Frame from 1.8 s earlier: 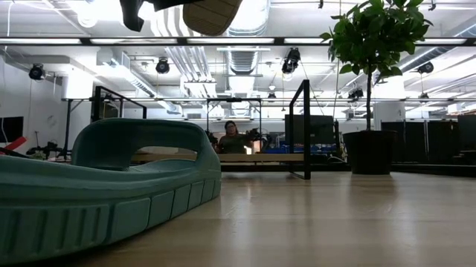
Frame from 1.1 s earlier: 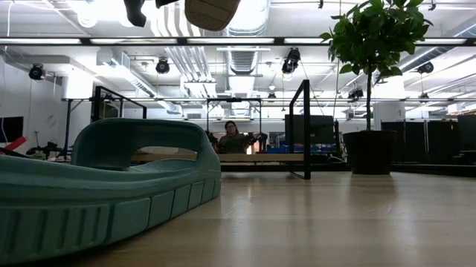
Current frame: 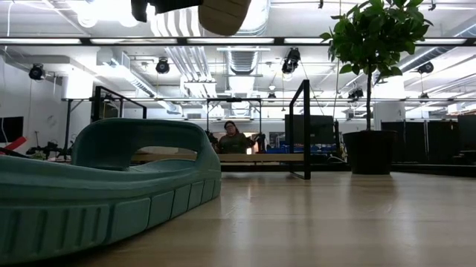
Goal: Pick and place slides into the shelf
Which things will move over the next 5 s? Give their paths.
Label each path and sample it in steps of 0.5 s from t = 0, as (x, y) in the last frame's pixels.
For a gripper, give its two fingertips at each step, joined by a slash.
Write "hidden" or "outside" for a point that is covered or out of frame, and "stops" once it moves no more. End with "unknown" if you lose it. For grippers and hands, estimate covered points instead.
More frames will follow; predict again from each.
cream slide sandal: (226, 2) (240, 7) (239, 18) (239, 22) (242, 31) (243, 34) (242, 35) (239, 33) (237, 32) (229, 43) (215, 68)
robot's left gripper: outside outside outside outside outside outside outside/(227, 13) (226, 5)/(229, 21) (228, 13)/(228, 15) (219, 23)/(219, 25) (212, 55)/(211, 57)
robot's right gripper: outside outside outside (260, 1)/(260, 1) (262, 21)/(262, 20) (263, 24)/(263, 23) (263, 21)/(263, 21) (260, 20)/(260, 19) (259, 19)/(259, 17) (284, 6)/outside outside

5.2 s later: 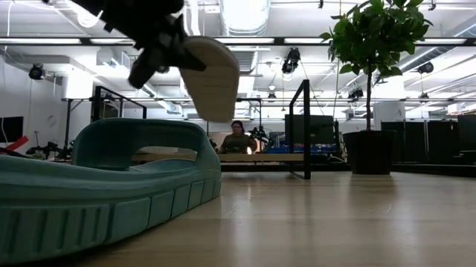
cream slide sandal: (209, 78) (199, 99) (194, 114) (189, 128) (184, 134) (179, 135) (175, 137) stops
robot's left gripper: (202, 58)/(202, 60) (192, 83)/(191, 85) (190, 112)/(189, 114) (181, 129)/(181, 131) (183, 131)/(180, 139) (176, 131)/(172, 138) (166, 128)/(162, 136) (158, 135)/(147, 150) (158, 124)/(146, 136) (150, 94)/(137, 85) (185, 13)/(179, 0)
robot's right gripper: outside (312, 3)/(311, 3) (312, 3)/(311, 4) (312, 4)/(312, 4) (312, 4)/(312, 5) (312, 5)/(312, 5) (312, 6)/(312, 6) (313, 6)/(312, 6) (319, 15)/(318, 15) (320, 17)/(320, 18) (323, 16)/(323, 17)

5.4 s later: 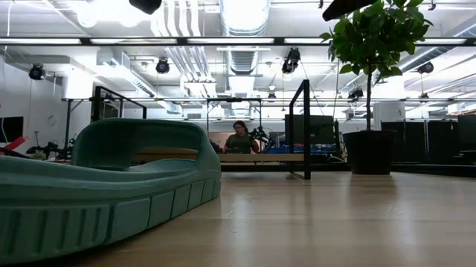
green slide sandal: (109, 188) (109, 188) (109, 188) (109, 188) (109, 188) (109, 188) (109, 188) (109, 188) (123, 185) (171, 178) (233, 90)
robot's left gripper: outside outside (131, 7)/(131, 7) (127, 9)/(127, 8) (127, 12)/(127, 12) (128, 12)/(128, 12) (131, 12)/(131, 12) (136, 13)/(136, 12) stops
robot's right gripper: (324, 19)/(323, 20) (337, 41)/(331, 44) (255, 35)/(246, 36) (203, 48)/(198, 54) (194, 45)/(189, 49) (155, 38)/(160, 47) (148, 77)/(157, 73) (162, 128)/(164, 107) (172, 144)/(176, 122) (175, 135)/(175, 134) (253, 46)/(253, 46)

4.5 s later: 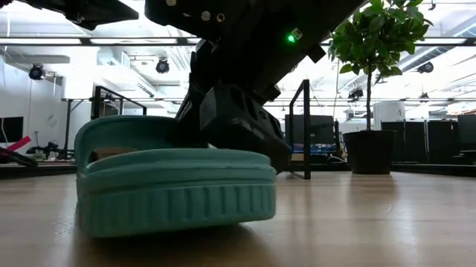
green slide sandal: (171, 178) (233, 90) (295, 1) hidden hidden hidden hidden hidden hidden hidden hidden
robot's left gripper: (137, 14)/(137, 14) (139, 11)/(139, 11) outside outside outside outside outside outside outside outside outside
robot's right gripper: (175, 135)/(175, 134) (253, 46)/(253, 46) outside outside outside outside outside outside outside outside outside

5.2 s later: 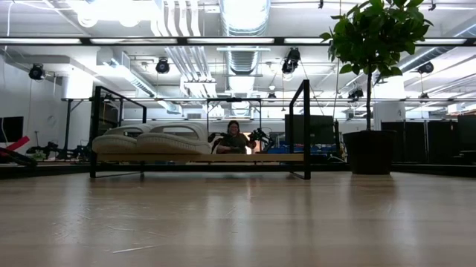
green slide sandal: hidden (297, 0) (252, 10) (224, 38) (242, 68) (251, 50) hidden hidden hidden hidden hidden
robot's left gripper: outside outside outside (219, 31)/(220, 32) (236, 61)/(237, 63) (239, 42)/(239, 43) outside outside outside outside outside

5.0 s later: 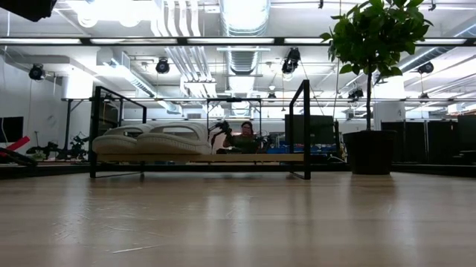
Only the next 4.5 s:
green slide sandal: hidden hidden hidden hidden (248, 0) (254, 0) (253, 1) (242, 0) (260, 12) (264, 47)
robot's left gripper: outside outside outside outside outside outside outside outside/(160, 5) outside outside
robot's right gripper: outside outside outside outside outside outside outside outside outside (268, 35)/(270, 33)

